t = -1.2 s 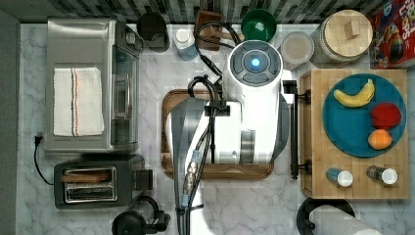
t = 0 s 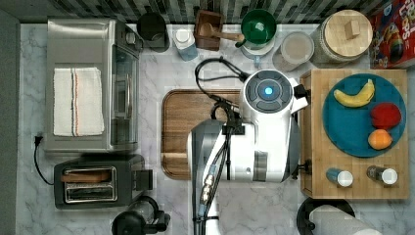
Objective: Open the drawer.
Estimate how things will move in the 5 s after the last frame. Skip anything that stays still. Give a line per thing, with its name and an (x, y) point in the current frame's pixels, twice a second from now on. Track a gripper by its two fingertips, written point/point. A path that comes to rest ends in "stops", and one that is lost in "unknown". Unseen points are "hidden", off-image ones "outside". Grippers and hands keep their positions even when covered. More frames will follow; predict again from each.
wooden drawer with black handle: (345, 133) (345, 133) (345, 133) (345, 133) (345, 133) (345, 133) (345, 133) (345, 133) (345, 133) (345, 133) (335, 133)
gripper: (274, 126)/(244, 115) (287, 134)/(256, 130) (303, 146)/(274, 143) (312, 129)/(282, 127) (310, 124)/(281, 122) (311, 131)/(283, 128) (310, 135)/(282, 132) (305, 137)/(278, 136) (302, 138)/(275, 135) (301, 136)/(276, 127) (288, 128)/(264, 118)

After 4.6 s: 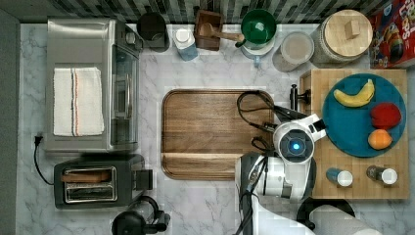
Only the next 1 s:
wooden drawer with black handle: (345, 133) (328, 133) (295, 134)
gripper: (301, 134)/(276, 124) (281, 126)/(256, 116) (238, 122)/(214, 116)

